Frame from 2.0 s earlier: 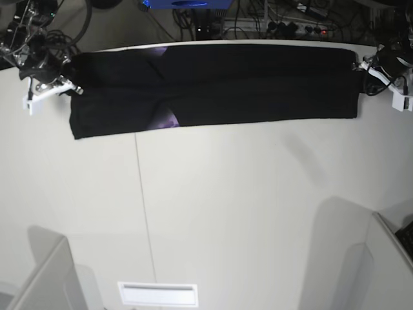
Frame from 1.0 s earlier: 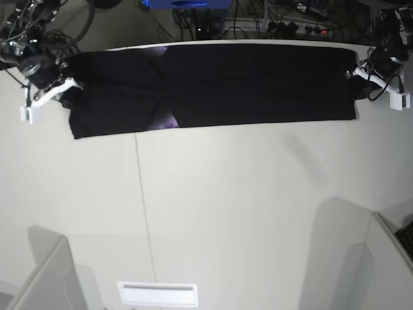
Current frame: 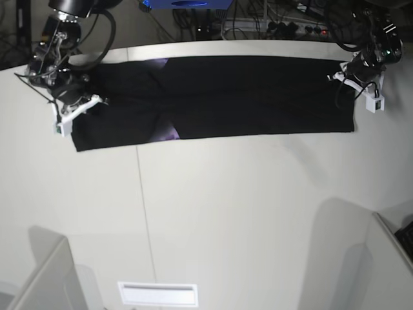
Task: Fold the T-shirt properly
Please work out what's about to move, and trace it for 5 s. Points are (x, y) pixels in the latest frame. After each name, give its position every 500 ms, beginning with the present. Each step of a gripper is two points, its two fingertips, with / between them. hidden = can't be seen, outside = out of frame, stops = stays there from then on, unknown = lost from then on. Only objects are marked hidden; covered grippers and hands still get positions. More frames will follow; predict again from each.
black T-shirt with sun print: (210, 100) (210, 120) (208, 138) (207, 144) (210, 145) (212, 145) (212, 145) (212, 145) (212, 145) (218, 143) (231, 142)
robot's left gripper: (339, 91)/(339, 91) (339, 117)/(339, 117) (332, 142)/(332, 142) (332, 150)/(332, 150) (339, 150)/(339, 150) (366, 171)/(366, 171) (370, 131)/(352, 149) (354, 134)/(331, 149) (342, 140)/(328, 148) (339, 138)/(338, 138) (361, 138)/(360, 139)
robot's right gripper: (96, 114)/(95, 113) (95, 141)/(95, 141) (96, 156)/(96, 156) (91, 160)/(91, 160) (94, 159)/(94, 159) (98, 192)/(97, 192) (102, 187)/(101, 187) (103, 180)/(102, 180) (103, 179)/(102, 179) (107, 181)/(107, 181) (113, 174)/(113, 173)

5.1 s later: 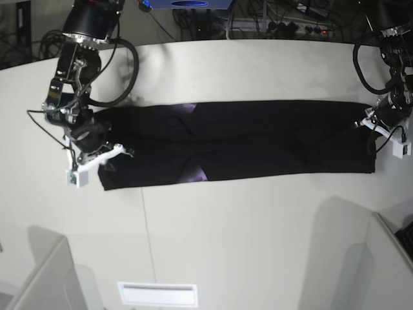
black T-shirt with sun print: (234, 141) (227, 141) (215, 142) (203, 143) (199, 143) stops
robot's left gripper: (363, 140)/(362, 141) (333, 138)/(331, 138) (281, 149)/(279, 149) (253, 144)/(251, 144) (239, 147)/(237, 147) (235, 143)/(233, 143) (233, 151)/(231, 150) (233, 147)/(231, 147) (243, 148)/(220, 147) (252, 155)/(244, 154) (340, 138)/(340, 138)
robot's right gripper: (113, 173)/(113, 173) (114, 172)/(113, 172) (113, 172)/(113, 172) (113, 172)/(113, 172) (113, 172)/(113, 172) (114, 172)/(113, 172) (113, 172)/(113, 172) (113, 172)/(113, 172) (113, 172)/(113, 172) (105, 170)/(103, 170) (102, 175)/(84, 165)

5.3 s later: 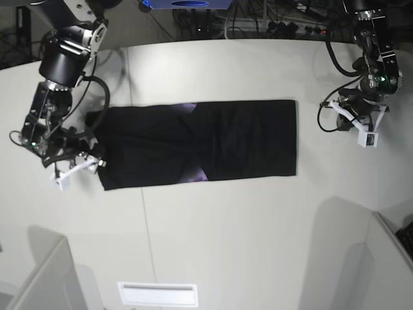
black T-shirt with sun print: (196, 143) (196, 143) (197, 143) (207, 142) (217, 141) (234, 142) (241, 142) (247, 143) (251, 143) stops
robot's left gripper: (339, 130)/(339, 130) (329, 133)/(329, 133) (311, 141)/(311, 141) (297, 144)/(297, 144) (299, 142)/(299, 142) (326, 144)/(326, 144) (309, 145)/(309, 145) (298, 143)/(298, 143) (296, 142)/(296, 142) (295, 134)/(295, 134) (295, 134)/(295, 134)
robot's right gripper: (106, 167)/(88, 157) (122, 162)/(107, 150) (129, 154)/(123, 150) (130, 154)/(128, 152) (159, 166)/(156, 166) (199, 167)/(195, 166) (219, 166)/(216, 166) (238, 168)/(234, 168) (258, 161)/(254, 162) (269, 160)/(265, 160) (270, 171)/(266, 172)

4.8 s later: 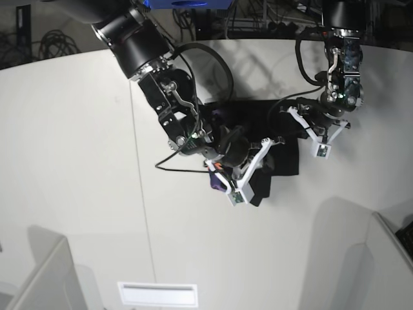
robot's left gripper: (295, 134)/(295, 134) (307, 130)/(306, 130) (319, 103)/(318, 103) (344, 99)/(344, 99) (345, 99)/(345, 99) (345, 99)/(345, 99) (345, 100)/(345, 100) (344, 112)/(344, 112) (361, 136)/(330, 140) (311, 145)/(284, 149) (287, 148)/(261, 152)
robot's right gripper: (270, 172)/(266, 172) (275, 163)/(271, 164) (275, 162)/(271, 163) (273, 162)/(269, 162) (275, 157)/(260, 160) (295, 144)/(277, 149) (310, 159)/(287, 167) (268, 179)/(267, 179) (209, 176)/(208, 176) (195, 167)/(195, 167) (168, 160)/(167, 160)

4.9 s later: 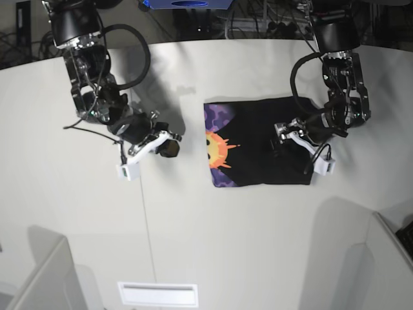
black T-shirt with sun print: (260, 142) (254, 141) (254, 133) (246, 128) (244, 132) (243, 133) (242, 135) stops
robot's left gripper: (292, 149)/(265, 154) (281, 145)/(271, 147) (276, 141)/(271, 140) (257, 145)/(253, 141) (241, 149)/(241, 143) (235, 153)/(235, 147) (234, 162)/(235, 145) (232, 189)/(234, 153) (235, 240)/(229, 200) (274, 166)/(274, 166) (273, 100)/(273, 100)
robot's right gripper: (174, 160)/(174, 160) (143, 155)/(143, 155) (134, 141)/(134, 141) (112, 114)/(112, 114) (112, 114)/(111, 114) (114, 114)/(114, 114) (117, 114)/(117, 114) (118, 114)/(117, 114) (116, 114)/(116, 114) (100, 104)/(100, 104) (87, 69)/(87, 69)

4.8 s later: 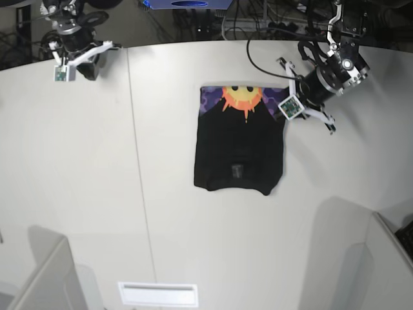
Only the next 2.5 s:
robot's left gripper: (277, 119)/(277, 119) (271, 55)/(271, 55) (269, 7)/(269, 7) outside outside outside
robot's right gripper: (92, 83)/(92, 83) (89, 38)/(89, 38) outside outside outside outside

